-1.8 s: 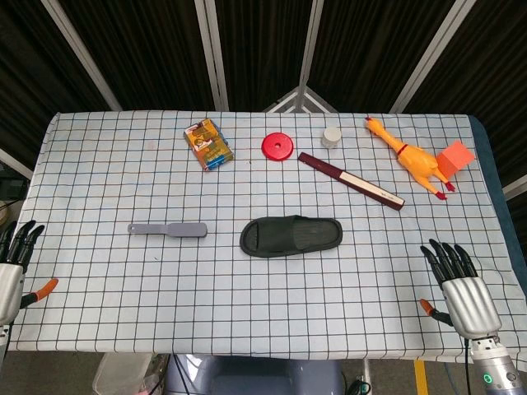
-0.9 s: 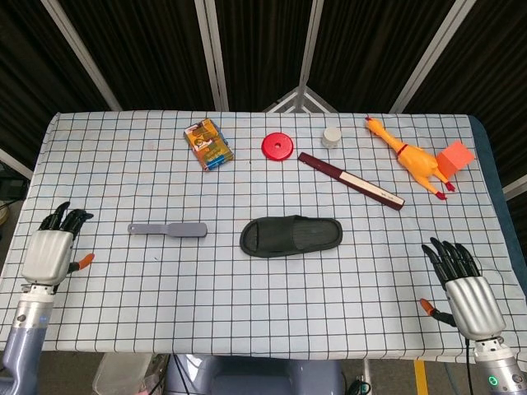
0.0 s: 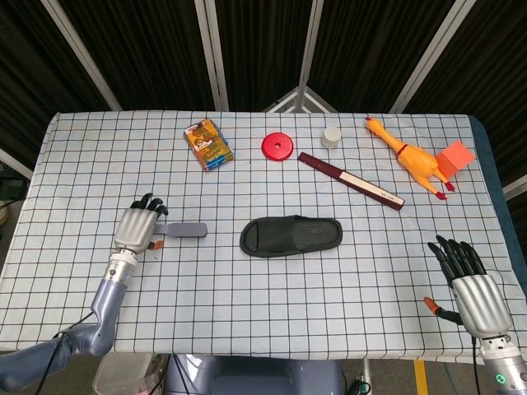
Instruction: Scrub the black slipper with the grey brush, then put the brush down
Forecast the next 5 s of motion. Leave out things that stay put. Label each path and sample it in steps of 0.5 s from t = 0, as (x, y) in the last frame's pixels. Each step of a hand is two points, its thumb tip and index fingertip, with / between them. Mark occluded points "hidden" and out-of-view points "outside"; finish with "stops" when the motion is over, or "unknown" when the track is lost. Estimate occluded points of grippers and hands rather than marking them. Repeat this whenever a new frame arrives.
grey brush: (169, 230) (169, 230) (171, 230) (171, 229) (170, 232) (174, 230) (197, 224) (212, 224) stops
left robot hand: (162, 242)/(167, 213) (177, 242)/(181, 216) (188, 238)/(193, 220) (190, 239)/(194, 223) (191, 239)/(193, 222) (195, 236)/(195, 219) (218, 231)/(218, 213) (234, 230)/(234, 213) stops
right robot hand: (426, 298)/(428, 244) (427, 297)/(430, 243) (429, 297)/(432, 242) (430, 296)/(434, 242) (430, 297)/(433, 242) (429, 298)/(432, 242) (429, 295)/(433, 240) (398, 296)/(391, 256) (343, 300)/(322, 281) (308, 282)/(282, 261) (310, 276)/(287, 257)

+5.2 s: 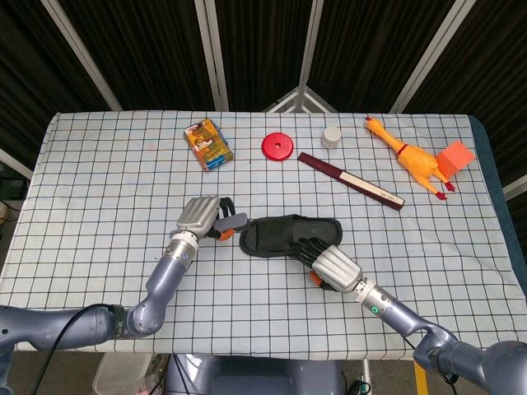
grey brush: (210, 226) (216, 230) (229, 233) (235, 229) (233, 229) (241, 228) (251, 226) (236, 234) (225, 235) (193, 241) (153, 253)
left robot hand: (233, 230)/(233, 215) (239, 235)/(239, 219) (251, 236)/(251, 220) (257, 234)/(258, 218) (254, 234)/(254, 218) (263, 231)/(263, 216) (273, 230)/(272, 214) (259, 236)/(258, 219) (250, 237)/(251, 218) (217, 244)/(218, 226) (175, 260)/(178, 243)
right robot hand: (311, 273)/(289, 255) (307, 272)/(287, 255) (309, 274)/(287, 257) (310, 275)/(288, 258) (310, 277)/(288, 260) (312, 277)/(289, 262) (313, 277)/(291, 261) (314, 277)/(291, 260) (320, 276)/(297, 258) (340, 273)/(319, 245) (414, 256)/(411, 214)

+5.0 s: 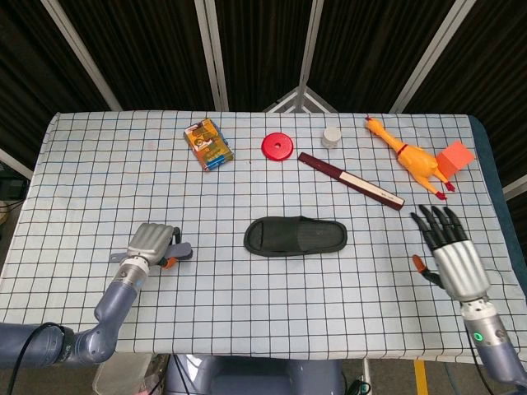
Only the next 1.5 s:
left robot hand: (175, 260)/(178, 243) (169, 265)/(176, 244) (175, 273)/(191, 225) (128, 263)/(129, 204)
right robot hand: (414, 256)/(411, 214) (436, 263)/(439, 219) (440, 263)/(445, 217) (459, 262)/(468, 216)

